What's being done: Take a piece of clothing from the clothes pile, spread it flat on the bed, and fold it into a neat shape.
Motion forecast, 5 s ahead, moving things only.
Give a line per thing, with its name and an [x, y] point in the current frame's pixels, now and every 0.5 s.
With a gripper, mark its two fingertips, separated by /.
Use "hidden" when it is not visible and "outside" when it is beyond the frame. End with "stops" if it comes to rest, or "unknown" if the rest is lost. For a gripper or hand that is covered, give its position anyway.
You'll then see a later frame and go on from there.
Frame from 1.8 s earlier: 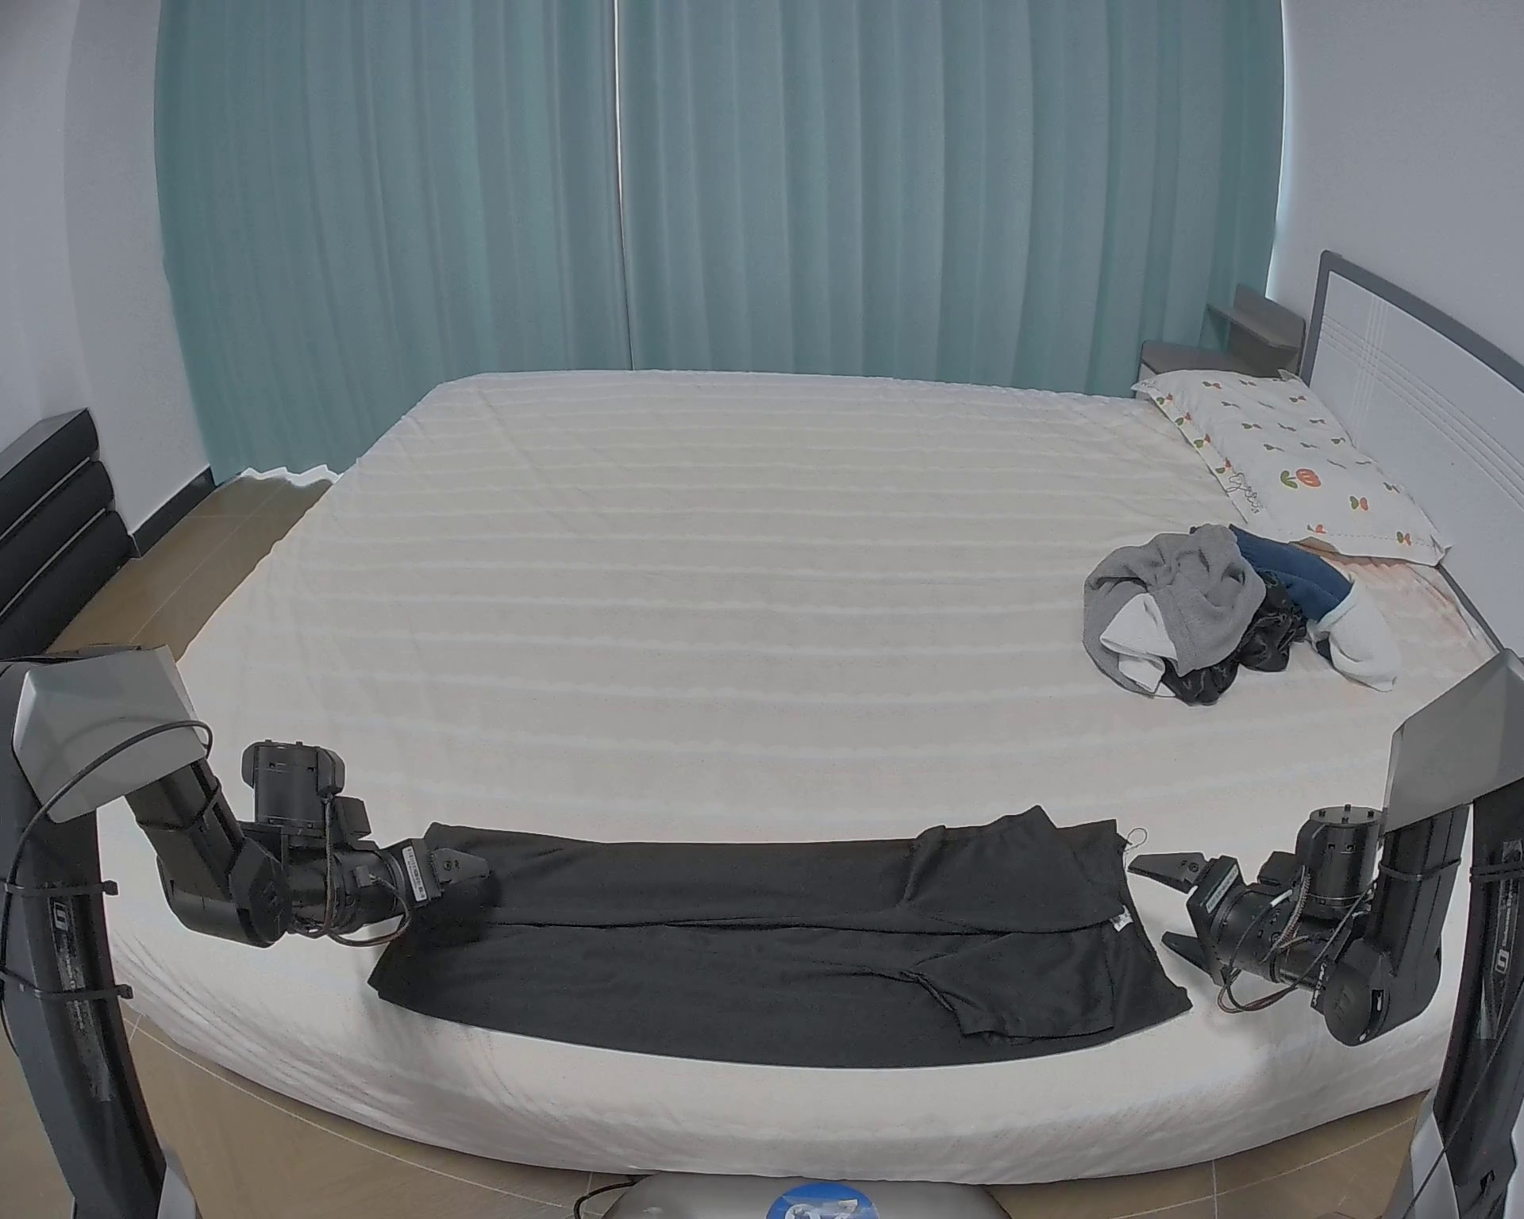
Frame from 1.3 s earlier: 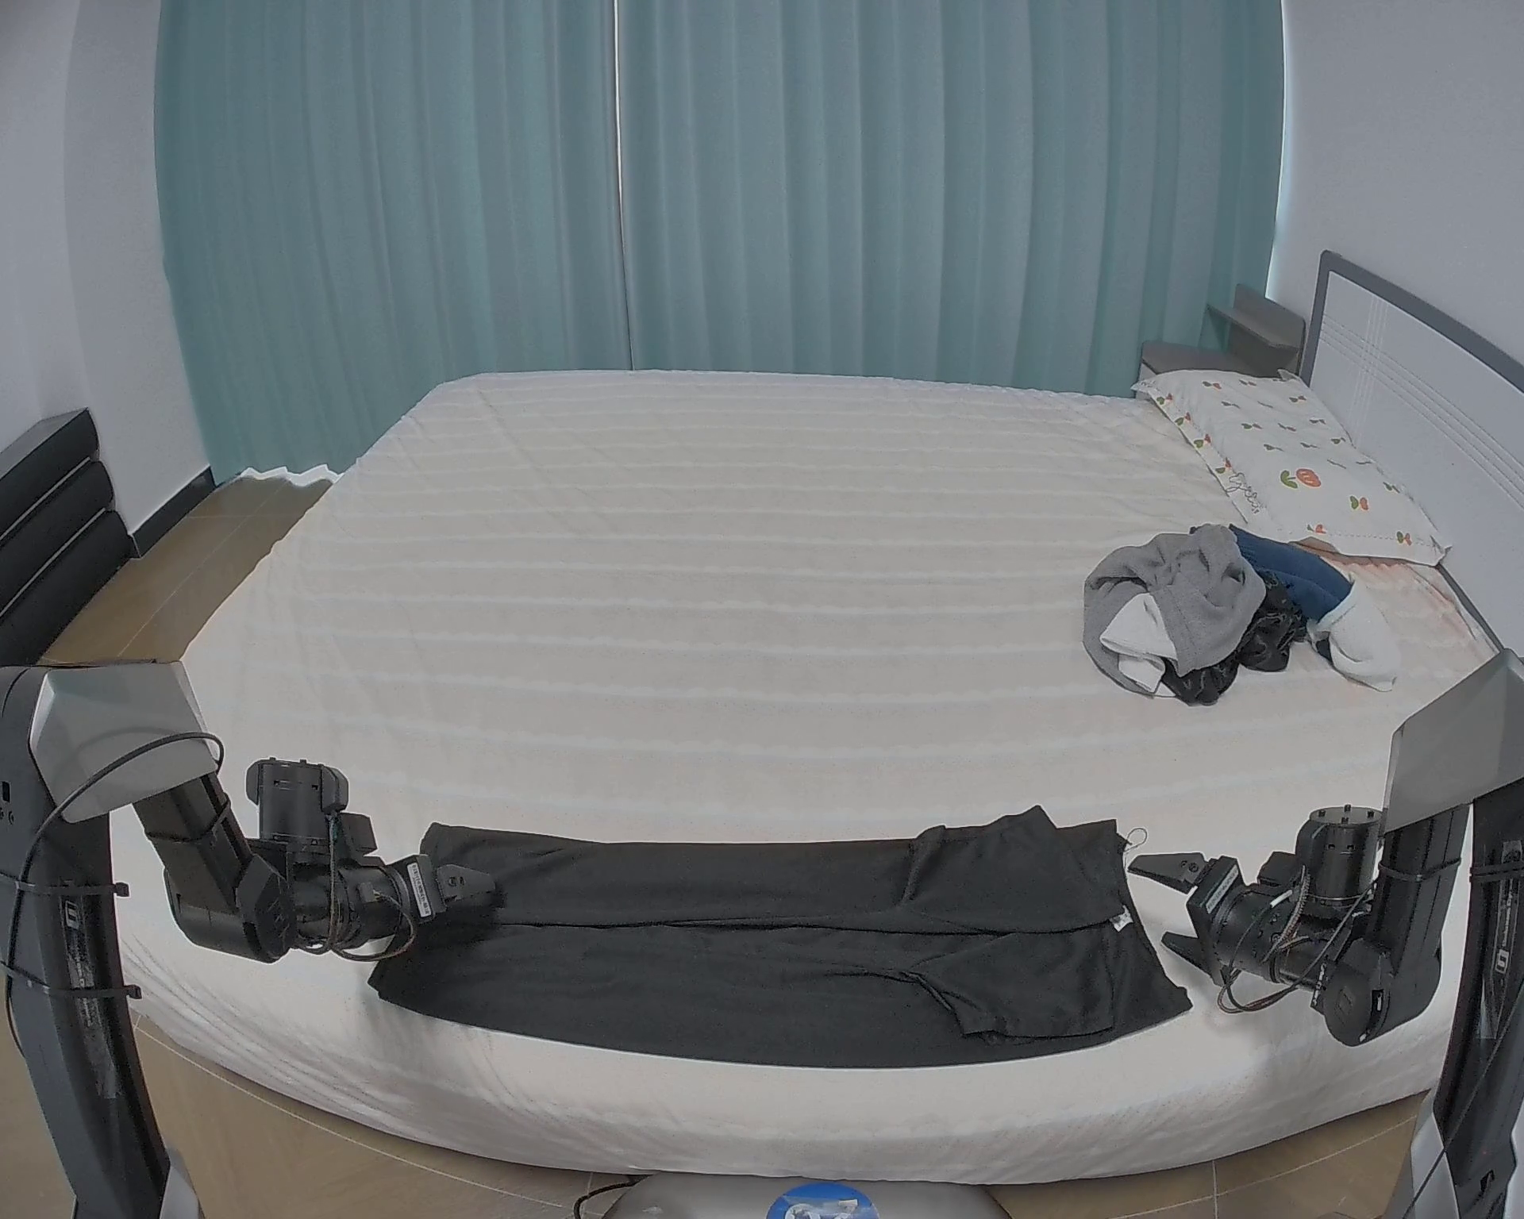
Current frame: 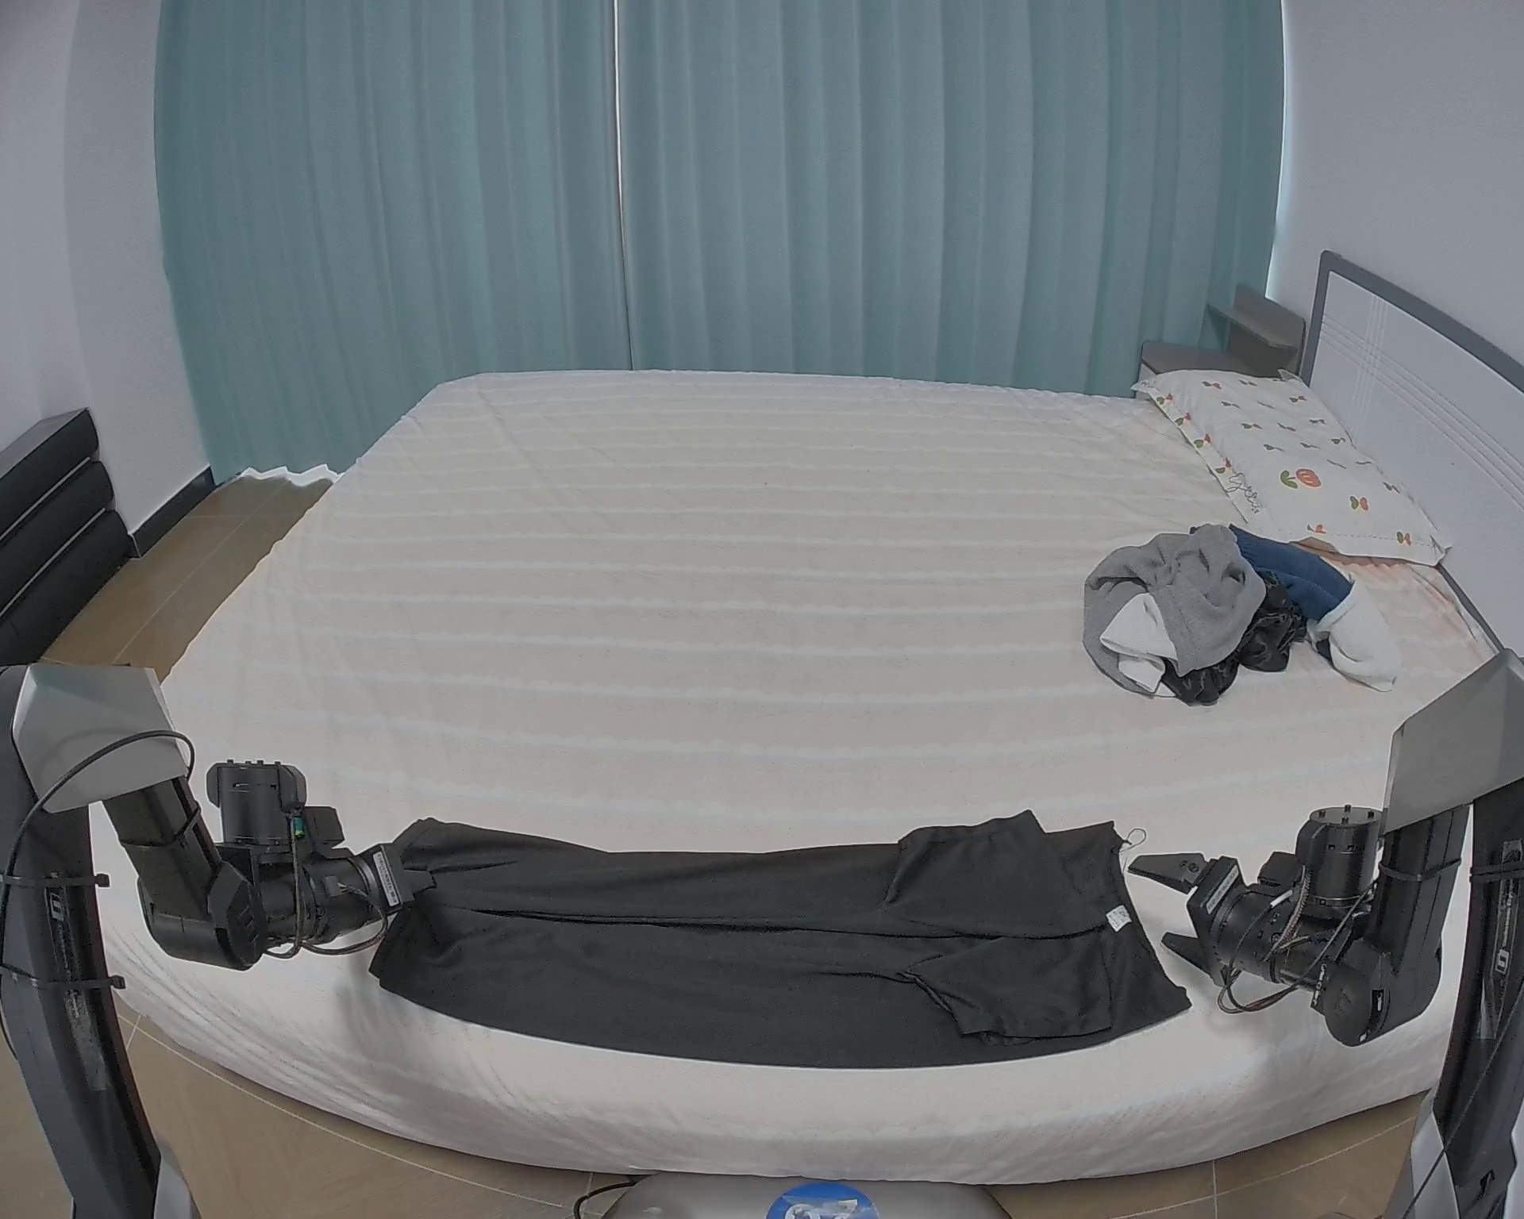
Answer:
black garment: [791, 945] [780, 944] [776, 921] [776, 882] [765, 880] [745, 883] [695, 886] [626, 886] [594, 891] [562, 896] [536, 900]
robot's left gripper: [423, 880]/[428, 877] [406, 870]/[411, 867] [405, 865]/[410, 862] [426, 825]/[430, 821] [447, 806]/[451, 801] [461, 790]/[466, 785] [515, 782]/[521, 777] [604, 787]/[611, 782] [644, 810]/[650, 806] [598, 861]/[686, 808] [514, 787]/[576, 699]

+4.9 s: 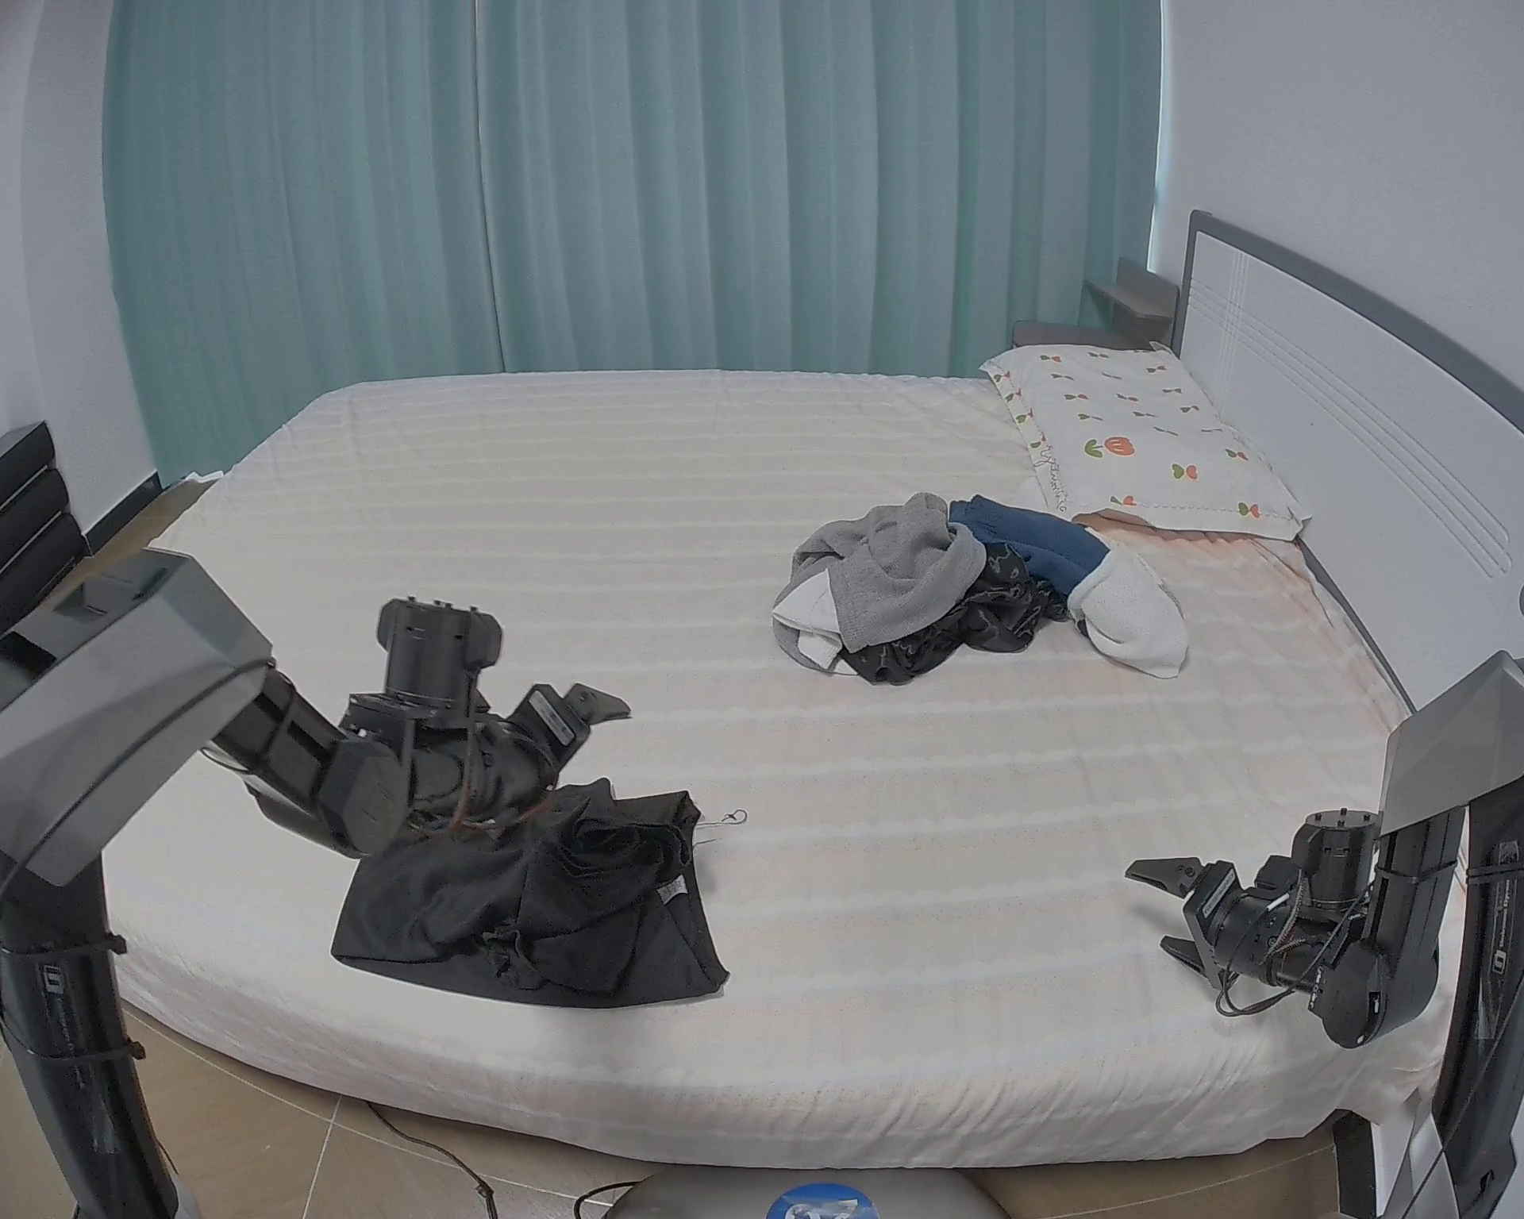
black garment: [536, 900] [536, 900] [557, 898] [659, 903] [757, 906] [786, 917] [836, 923] [850, 952] stops
robot's left gripper: [545, 790]/[612, 707] [426, 825]/[465, 729] [403, 845]/[435, 749] stops
robot's right gripper: [1135, 861]/[1167, 931] [1135, 861]/[1167, 931] [1135, 863]/[1167, 933] [1135, 862]/[1167, 932] [1136, 857]/[1167, 927] [1137, 851]/[1169, 922] [1053, 828]/[1104, 893] [937, 775]/[1011, 842] [900, 826]/[984, 888] [880, 827]/[968, 884] [895, 836]/[963, 870]

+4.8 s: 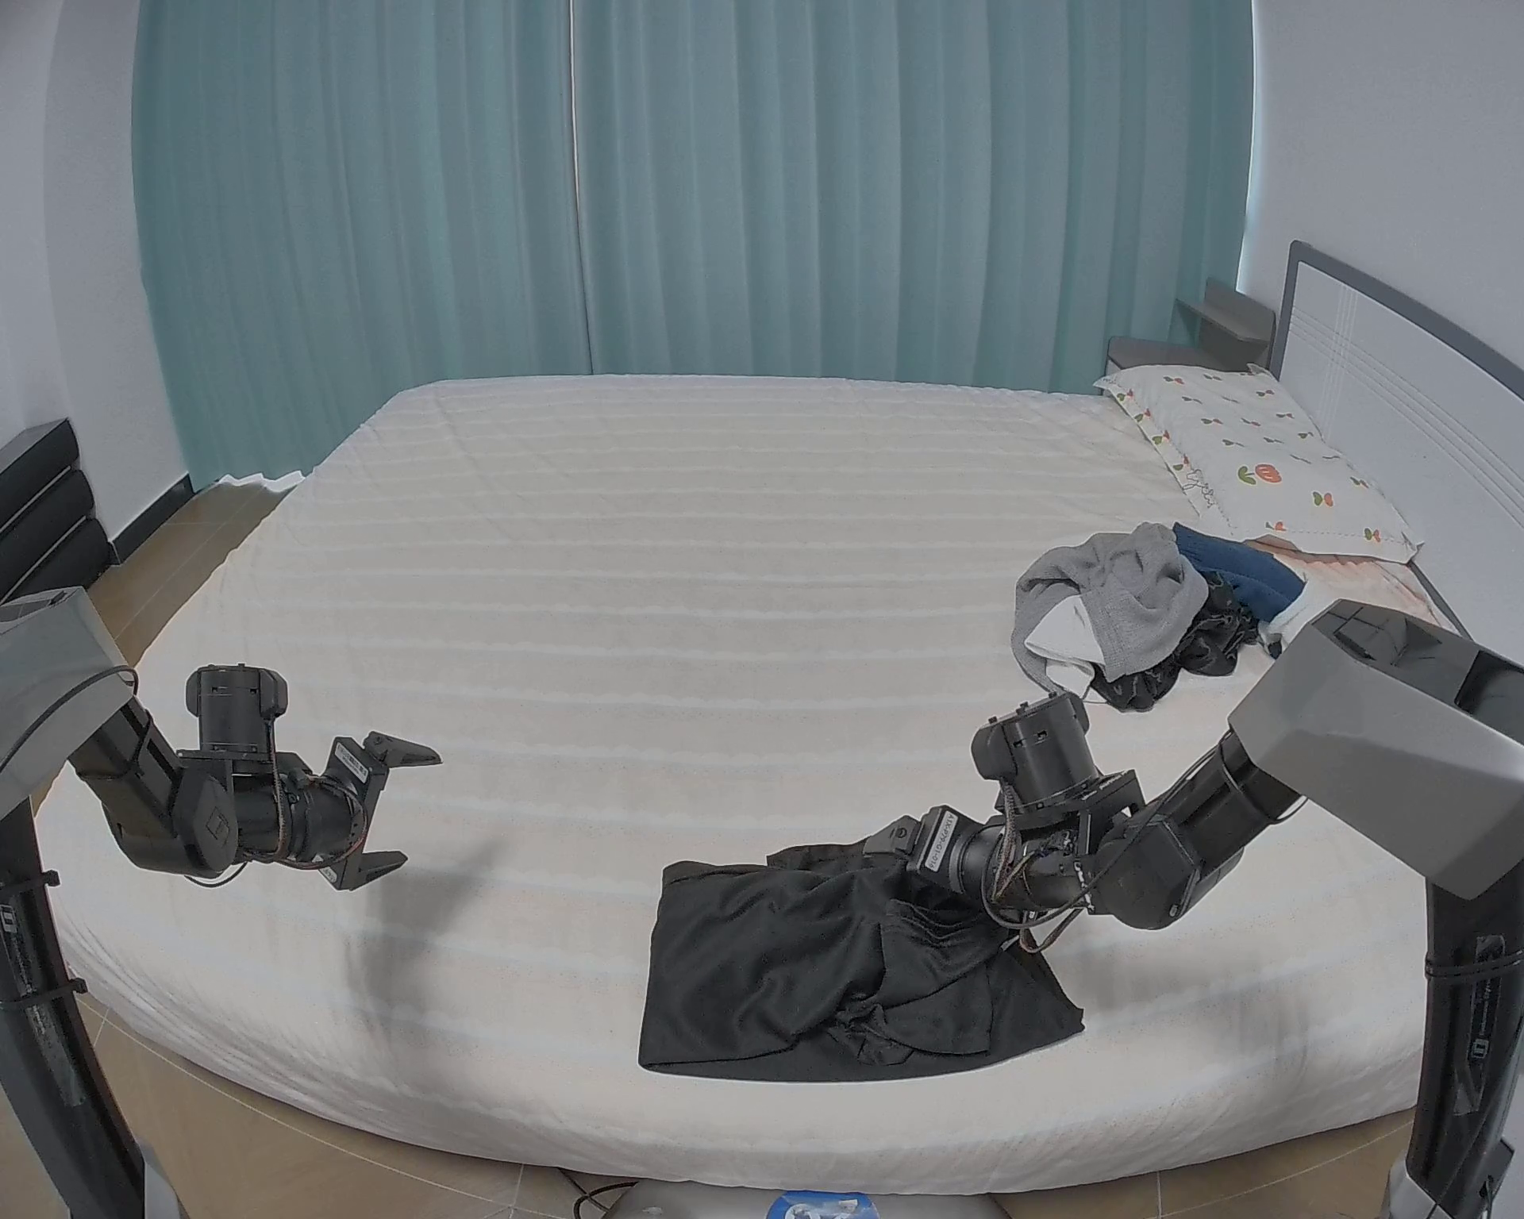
robot's right gripper: [875, 835]/[968, 883] [949, 848]/[954, 851] [989, 830]/[996, 835] [982, 748]/[1050, 817] [888, 766]/[968, 832] [878, 805]/[958, 868] [944, 776]/[1019, 839] [877, 816]/[975, 840] [857, 881]/[949, 879] [949, 905]/[955, 904] [997, 971]/[1013, 968]

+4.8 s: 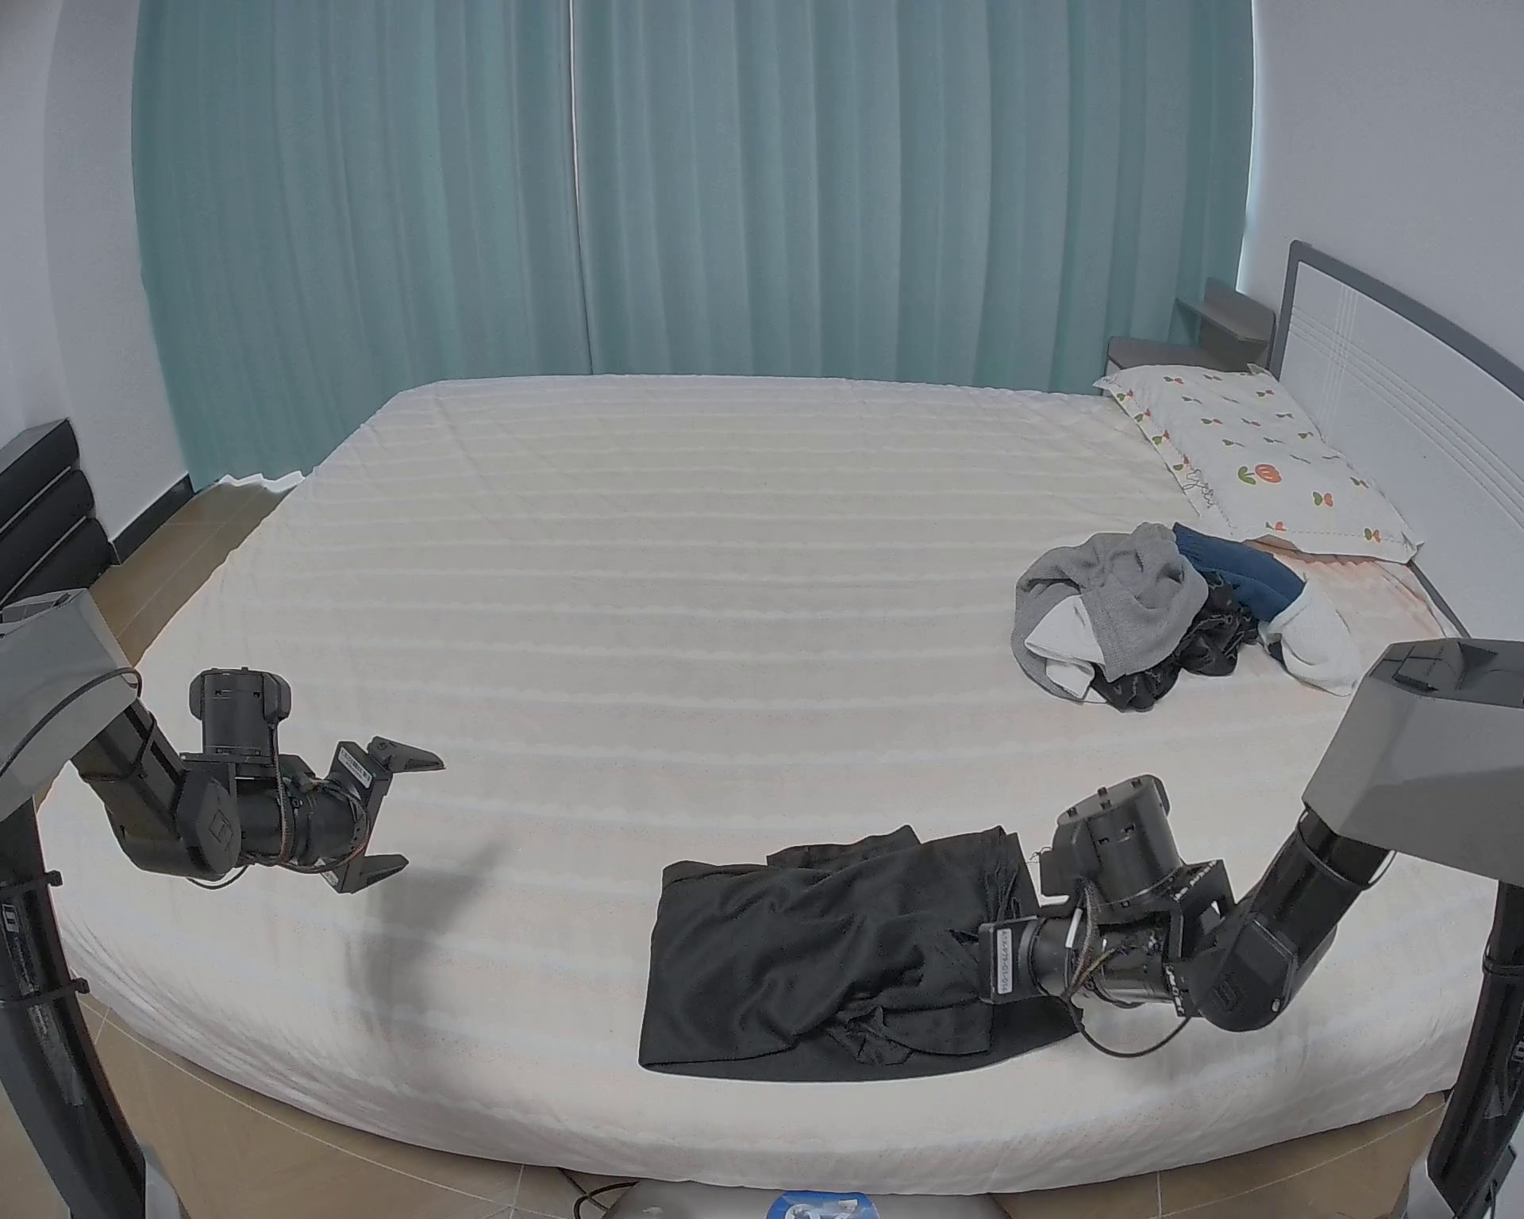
robot's right gripper: [981, 939]/[986, 938] [992, 1017]/[1092, 996] [961, 973]/[1052, 993] [977, 1010]/[997, 1014] [1027, 1024]/[1032, 1025] [1057, 1025]/[1062, 1025] [1049, 1021]/[1091, 1021] [1012, 880]/[1098, 900] [960, 806]/[1036, 847] [985, 829]/[1001, 837] [1017, 826]/[1021, 829]

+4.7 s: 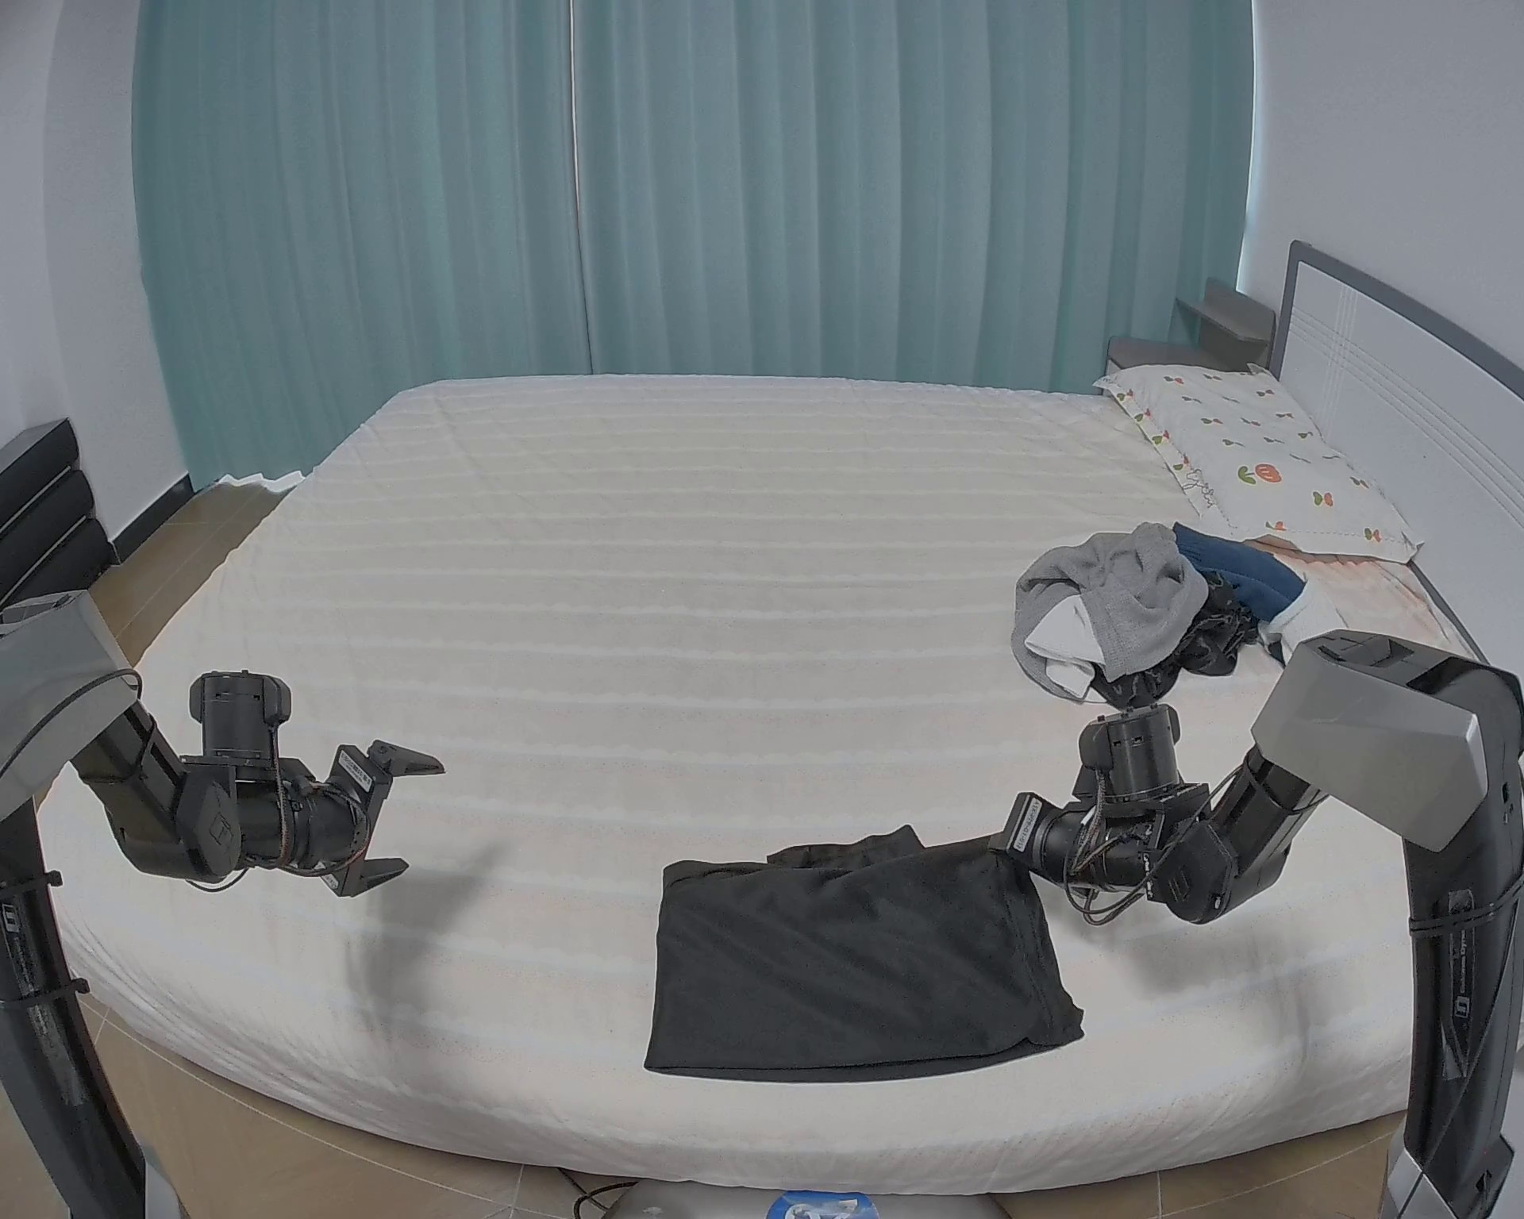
black garment: [857, 959] [858, 959] [859, 959] [860, 959] [860, 959] [861, 959] [862, 959] [862, 959] [861, 940] [858, 893] [836, 870]
robot's right gripper: [999, 830]/[1003, 833] [1021, 826]/[1026, 829] [997, 813]/[1068, 859] [1015, 925]/[1090, 957] [1048, 996]/[1052, 998] [1060, 1006]/[1064, 1007] [1049, 933]/[1115, 972] [1123, 800]/[1155, 879] [1134, 780]/[1151, 864] stops

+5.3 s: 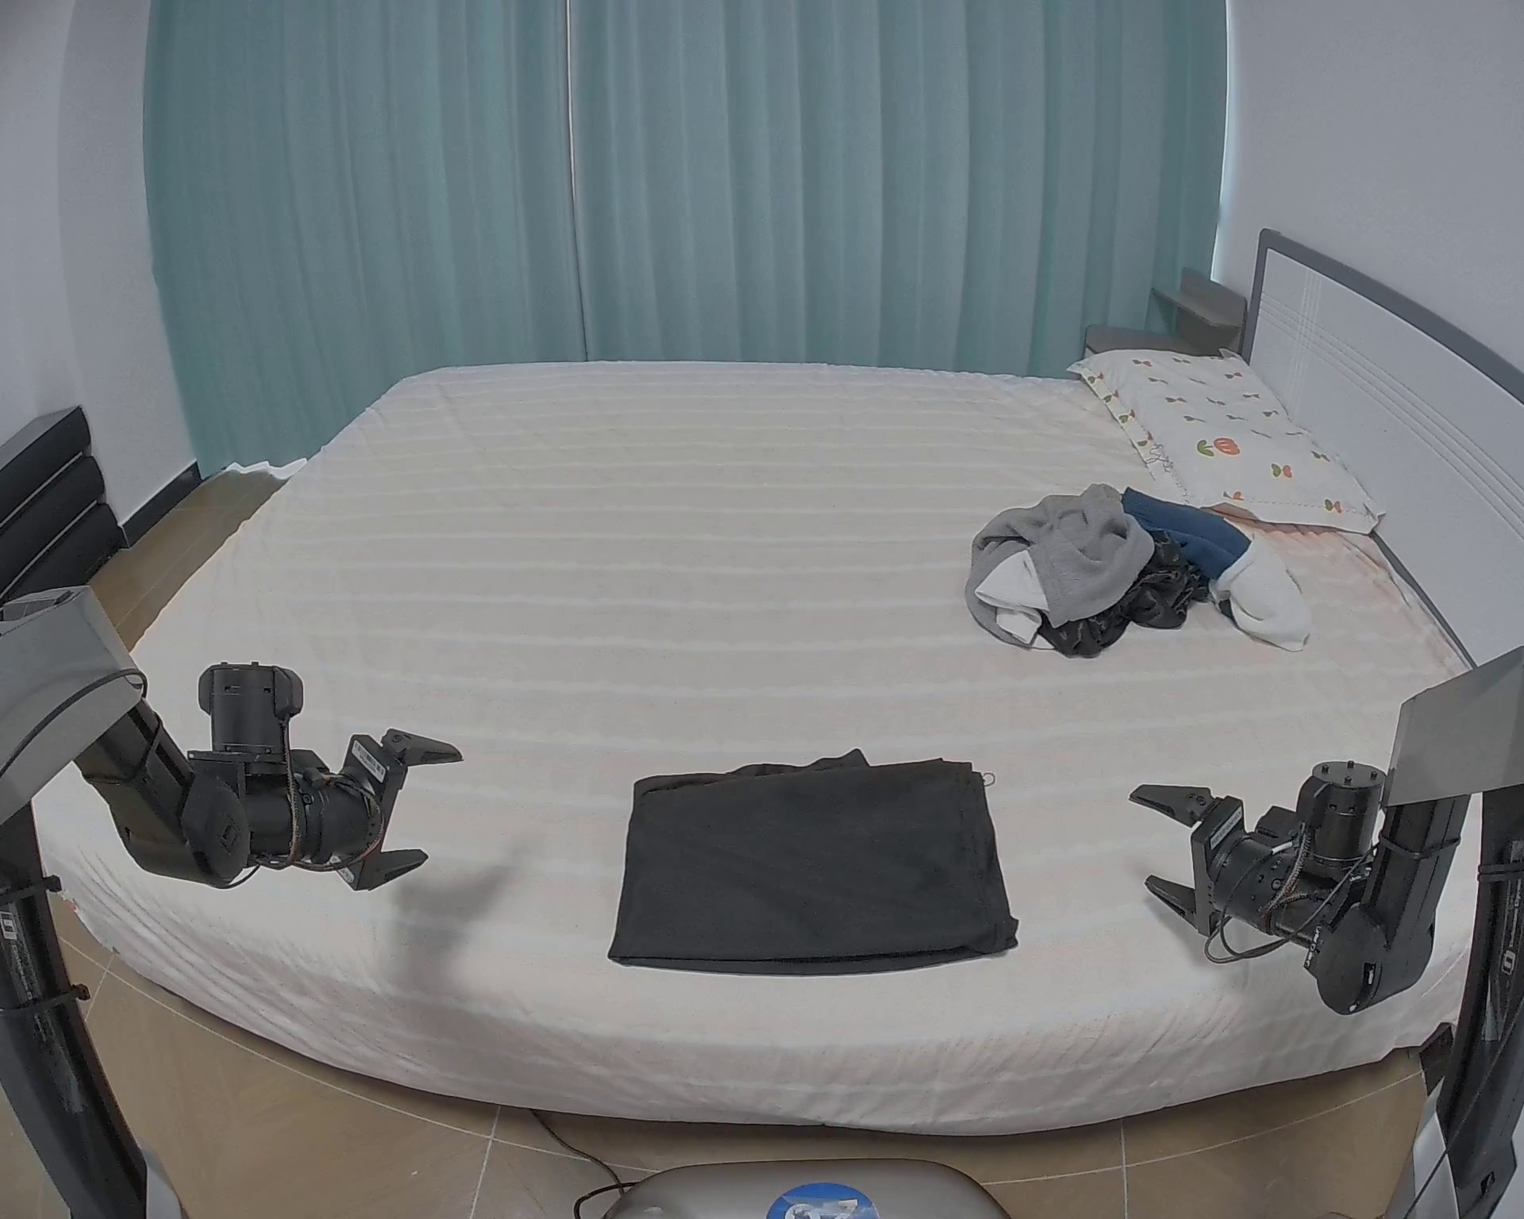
black garment: [814, 869] [709, 869] [673, 879] stops
robot's left gripper: [426, 851]/[459, 755] [433, 845]/[469, 753] [438, 860]/[499, 800] [467, 849]/[533, 804] [489, 860]/[556, 818] [517, 848]/[543, 833] [528, 849]/[533, 846] [524, 845]/[529, 841] [520, 837]/[524, 833] [515, 830]/[519, 826] [505, 830]/[510, 826]

